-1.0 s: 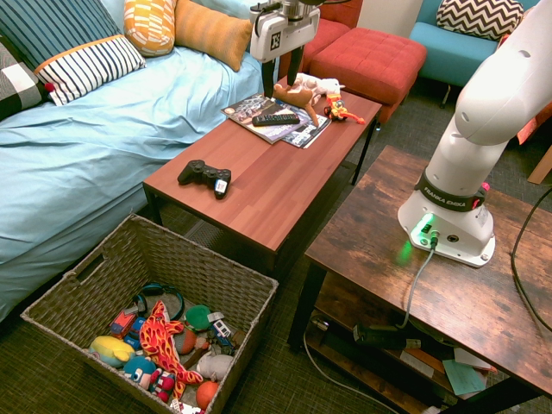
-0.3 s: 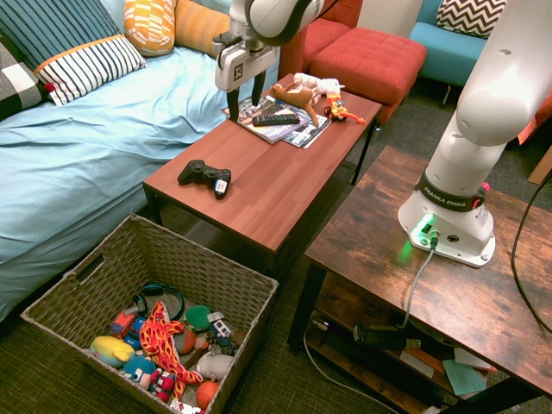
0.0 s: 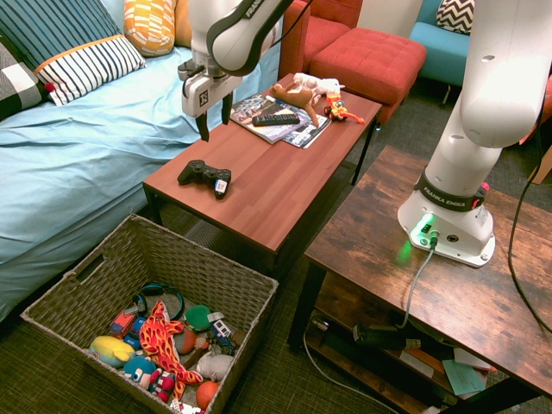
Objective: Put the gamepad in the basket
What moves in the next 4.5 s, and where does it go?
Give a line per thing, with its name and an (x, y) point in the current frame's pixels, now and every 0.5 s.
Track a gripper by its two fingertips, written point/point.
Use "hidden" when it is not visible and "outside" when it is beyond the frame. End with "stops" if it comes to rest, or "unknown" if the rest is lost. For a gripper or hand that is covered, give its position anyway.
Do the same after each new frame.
black gamepad: (205, 177) (205, 177) (205, 177) (205, 177) (205, 176) (200, 168) (191, 162) (178, 215) (165, 268) (168, 282)
robot gripper: (206, 141)/(225, 124) (195, 170)/(213, 150) (201, 185)/(219, 165) (201, 188)/(219, 170) (202, 187)/(216, 172) (198, 178)/(210, 165) (188, 172)/(201, 159) (175, 227)/(187, 212) (161, 281)/(172, 265) (158, 286)/(172, 266)

